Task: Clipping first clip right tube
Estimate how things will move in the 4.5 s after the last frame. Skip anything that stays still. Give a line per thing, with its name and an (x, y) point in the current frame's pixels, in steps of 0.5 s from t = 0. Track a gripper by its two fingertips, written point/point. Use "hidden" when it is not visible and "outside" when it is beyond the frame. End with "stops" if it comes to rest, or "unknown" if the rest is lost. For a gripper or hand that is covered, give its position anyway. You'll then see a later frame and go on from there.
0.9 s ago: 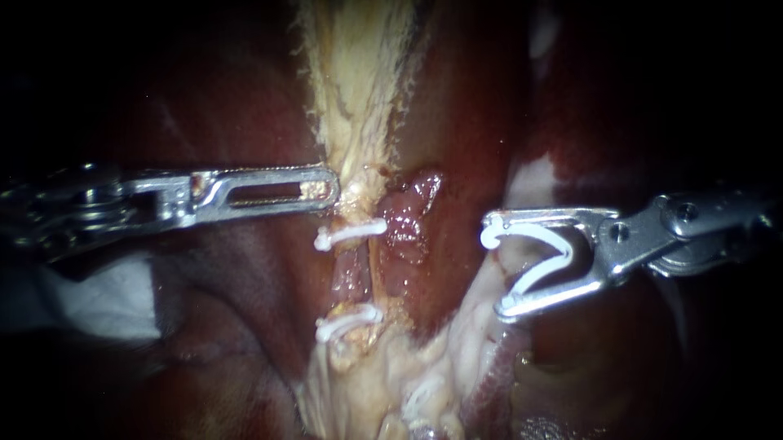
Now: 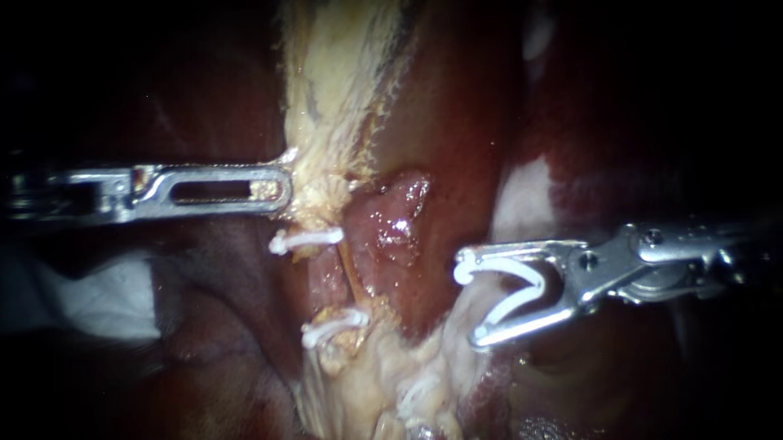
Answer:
white surgical clip: (502, 295) (443, 295) (412, 281) (384, 271) (363, 281) (355, 310) (351, 326) (348, 336) stops
closed white surgical clip: (306, 240) (302, 247) (302, 252) (305, 255) (305, 255) (303, 252) stops
closed white surgical clip: (334, 326) (332, 332) (332, 336) (333, 339) (333, 340) (325, 343) (322, 343) (321, 344) (322, 348) (323, 352)
left gripper: (291, 187)/(289, 193) (289, 195)/(286, 200) (289, 201)/(287, 206) (292, 204)/(290, 209) (294, 204)/(291, 209) (292, 199)/(290, 204) stops
right gripper: (458, 258)/(475, 343) (404, 262)/(418, 340) (377, 254)/(387, 324) (351, 246)/(356, 313) (328, 254)/(336, 323) (318, 292)/(333, 357) (315, 310)/(330, 374) (313, 324)/(328, 380) (312, 331)/(324, 372) (311, 337)/(321, 363)

